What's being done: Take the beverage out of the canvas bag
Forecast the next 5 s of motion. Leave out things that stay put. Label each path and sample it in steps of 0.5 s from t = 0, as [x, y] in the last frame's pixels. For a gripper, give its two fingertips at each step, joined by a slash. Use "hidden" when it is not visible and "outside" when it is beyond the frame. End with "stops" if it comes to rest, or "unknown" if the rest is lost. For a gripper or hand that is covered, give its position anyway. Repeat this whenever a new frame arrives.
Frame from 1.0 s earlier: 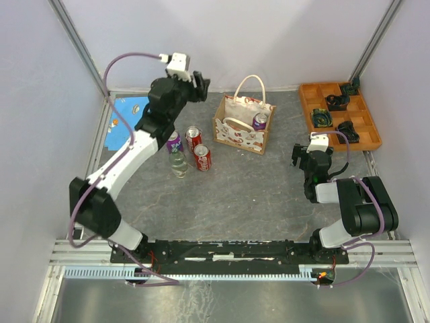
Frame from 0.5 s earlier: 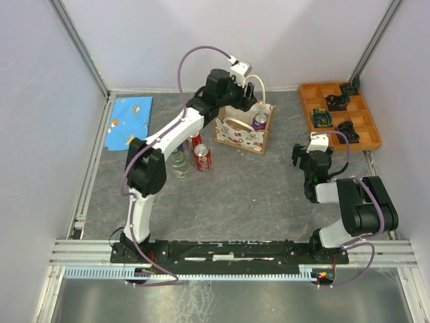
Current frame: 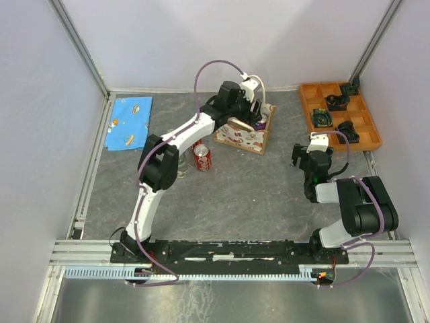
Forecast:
purple soda can: [259, 124] hidden hidden hidden hidden [253, 102] [228, 108] [203, 140] [197, 168] [196, 181] [196, 181]
robot's left gripper: [251, 111]/[262, 119] [253, 115]/[267, 127] [253, 120]/[267, 131] [254, 120]/[264, 128] [252, 118]/[262, 126] [249, 90]/[262, 100] [218, 97]/[233, 106] [193, 136]/[209, 145] [186, 168]/[201, 175] [188, 175]/[203, 181] [191, 177]/[206, 182]

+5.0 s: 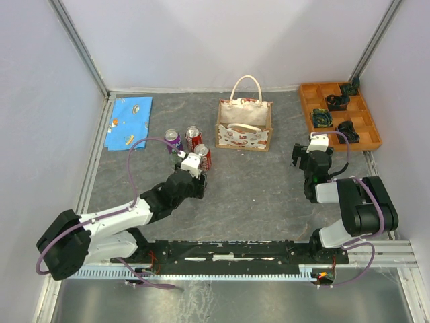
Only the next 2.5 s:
robot's left gripper: [191, 177]/[206, 182] [186, 175]/[207, 180] [181, 165]/[203, 168] [129, 142]/[152, 135] [106, 152]/[127, 140] [105, 155]/[125, 142]

